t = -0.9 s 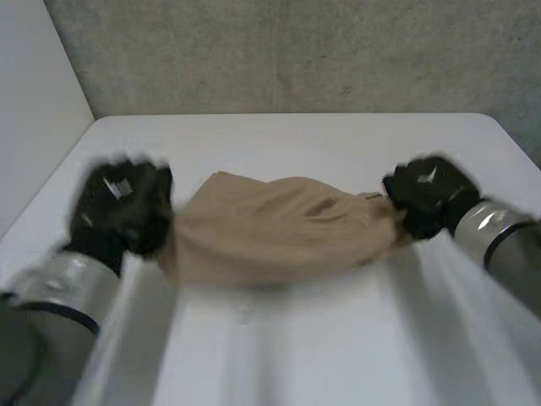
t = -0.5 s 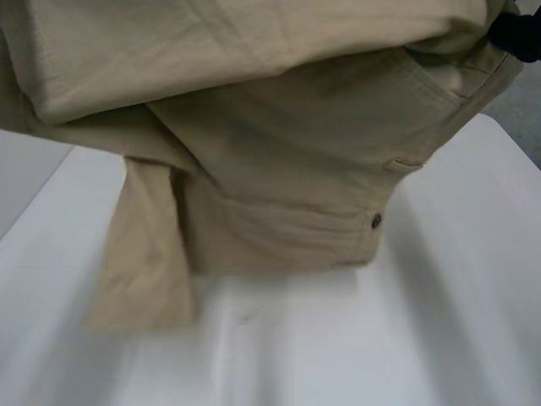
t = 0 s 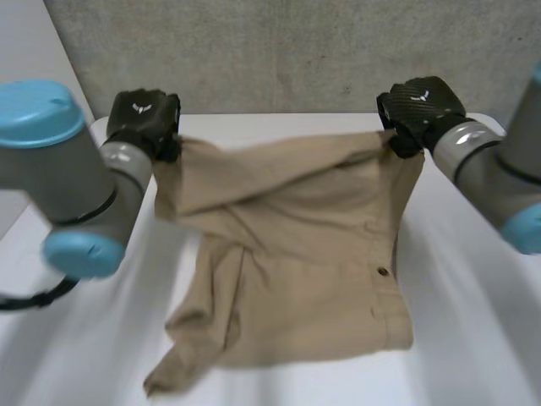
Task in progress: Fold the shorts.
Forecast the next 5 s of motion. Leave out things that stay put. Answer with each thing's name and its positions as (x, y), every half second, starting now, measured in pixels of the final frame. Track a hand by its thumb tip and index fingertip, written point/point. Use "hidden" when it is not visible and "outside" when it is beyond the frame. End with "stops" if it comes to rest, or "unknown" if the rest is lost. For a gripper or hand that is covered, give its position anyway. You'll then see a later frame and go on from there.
khaki shorts: (286, 255) (272, 252) (266, 251) (266, 251) (268, 249) (270, 244) (271, 239) (273, 219) (276, 188) (281, 185) (291, 225)
left robot hand: (175, 152)/(178, 138) (171, 186)/(176, 121) (168, 280)/(177, 207) (167, 343)/(180, 282) (167, 329)/(175, 294) (163, 292)/(169, 273) (162, 272)/(167, 252) (159, 226)/(164, 207) (153, 155)/(159, 137) (148, 143)/(155, 125) (144, 219)/(152, 201)
right robot hand: (397, 146)/(389, 129) (395, 216)/(374, 160) (385, 291)/(359, 233) (379, 309)/(357, 270) (379, 293)/(363, 267) (386, 309)/(370, 270) (386, 300)/(372, 265) (397, 236)/(387, 212) (422, 155)/(413, 133) (443, 137)/(433, 116) (461, 214)/(445, 194)

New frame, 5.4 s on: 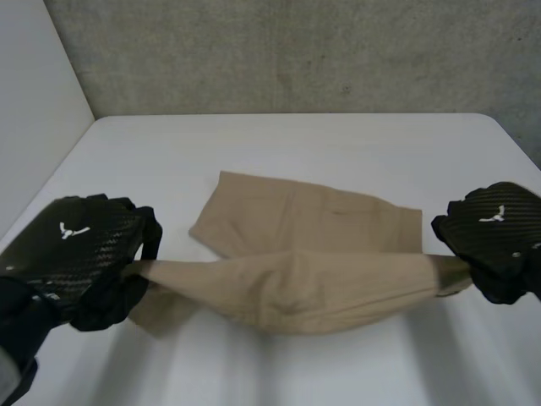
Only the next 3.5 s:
khaki shorts: (299, 256) (302, 265) (316, 243) (318, 238) (316, 238) (319, 238) (344, 242) (363, 245)
left robot hand: (141, 279)/(150, 262) (200, 217)/(210, 197) (237, 185)/(248, 166) (232, 202)/(242, 168) (217, 228)/(228, 175) (201, 247)/(214, 177) (181, 234)/(197, 157) (165, 224)/(184, 141)
right robot hand: (475, 276)/(456, 255) (456, 247)/(445, 229) (431, 215)/(423, 195) (425, 239)/(415, 210) (423, 278)/(411, 238) (430, 304)/(415, 257) (470, 278)/(455, 243) (502, 258)/(487, 232)

